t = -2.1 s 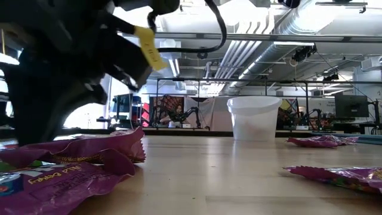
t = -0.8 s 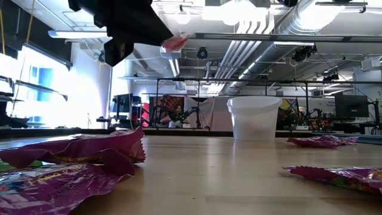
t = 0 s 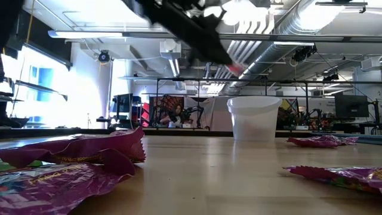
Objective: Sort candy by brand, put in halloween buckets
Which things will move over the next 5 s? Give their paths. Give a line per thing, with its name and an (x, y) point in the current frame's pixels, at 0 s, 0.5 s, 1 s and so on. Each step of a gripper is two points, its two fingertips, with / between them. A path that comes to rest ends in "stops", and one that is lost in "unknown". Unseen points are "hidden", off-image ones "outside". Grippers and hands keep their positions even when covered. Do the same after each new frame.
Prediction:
small red wrapped candy: (236, 68) (251, 77) hidden hidden hidden hidden hidden hidden hidden hidden hidden
purple Skittles packet: (75, 150) (75, 150) (75, 150) (75, 150) (75, 150) (75, 150) (75, 150) (75, 150) (79, 154) (103, 157) (103, 157)
robot's left gripper: (231, 63)/(231, 63) (244, 71)/(244, 71) (241, 80)/(248, 75) (214, 56)/(219, 43) (123, 75)/(112, 55) (62, 95)/(56, 61) (39, 116)/(20, 94) (85, 112)/(83, 107) (97, 150)/(97, 150) (164, 109)/(164, 109) (9, 112)/(6, 110)

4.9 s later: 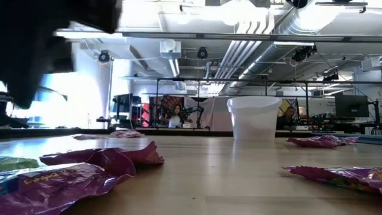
small green wrapped candy: (18, 164) (18, 164) (18, 164) hidden hidden hidden hidden (216, 40) (238, 68) hidden hidden
purple Skittles packet: (103, 157) (103, 157) (103, 157) (122, 158) (141, 158) (153, 158) stops
robot's left gripper: (28, 108)/(28, 108) (35, 132)/(24, 119) (36, 166)/(24, 162) (32, 169)/(29, 169) (143, 17)/(143, 17) (197, 3)/(197, 3) (216, 15)/(216, 14) (222, 32)/(222, 32) (242, 61)/(242, 61) (245, 77)/(249, 74) (218, 67)/(225, 59)

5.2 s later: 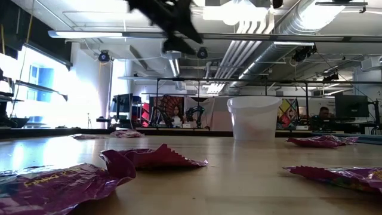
purple Skittles packet: (153, 158) (153, 158) (153, 158) (156, 158) (173, 154) (153, 115) (110, 59) hidden hidden hidden hidden
robot's left gripper: (196, 54)/(202, 44) (146, 37)/(150, 22) (136, 27)/(137, 8) (116, 13)/outside (112, 12)/outside outside outside outside outside outside outside
robot's right gripper: outside outside/(206, 20) (164, 28)/(174, 61) (131, 135)/(150, 140) (158, 163)/(173, 149) (185, 145)/(185, 144) outside outside outside outside outside/(128, 1)

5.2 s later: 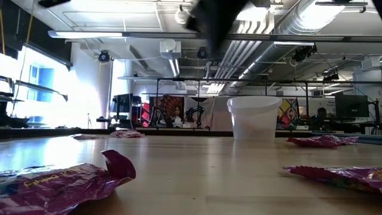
purple Skittles packet: (341, 178) (341, 178) (341, 178) (341, 178) (341, 178) (341, 178) (341, 178) (339, 178) (325, 157) hidden hidden
robot's right gripper: (219, 57)/(219, 57) (280, 45)/(280, 45) (258, 35)/(258, 35) (255, 36)/(255, 36) (235, 8)/(235, 8) outside outside/(353, 123) outside/(321, 179) (324, 184)/(314, 178) outside outside

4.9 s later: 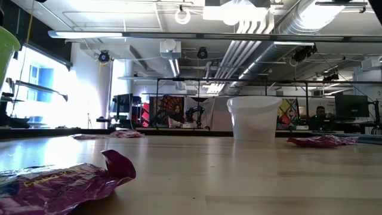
robot's right gripper: outside outside outside outside/(221, 39) outside outside outside outside outside outside outside

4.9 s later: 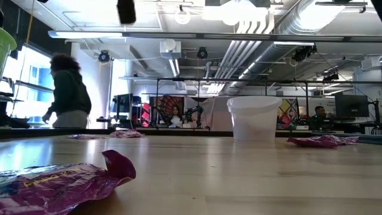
purple Skittles packet: (60, 185) (60, 185) (63, 186) (63, 186) (63, 186) (63, 186) (63, 186) (63, 186) (65, 186) (73, 187) (84, 189)
purple Skittles packet: hidden (13, 31) (10, 168) (10, 168) (10, 168) (10, 168) (10, 168) (10, 168) (12, 165) (39, 124) (100, 12)
robot's left gripper: outside outside outside outside outside outside (33, 79)/outside (50, 136)/outside (44, 174)/outside (30, 171)/(2, 177) outside
robot's right gripper: outside outside outside (91, 6)/(117, 55) outside outside outside/(368, 34) (366, 16)/(351, 37) (357, 16)/(343, 35) (357, 16)/(342, 35) (354, 14)/(339, 34)

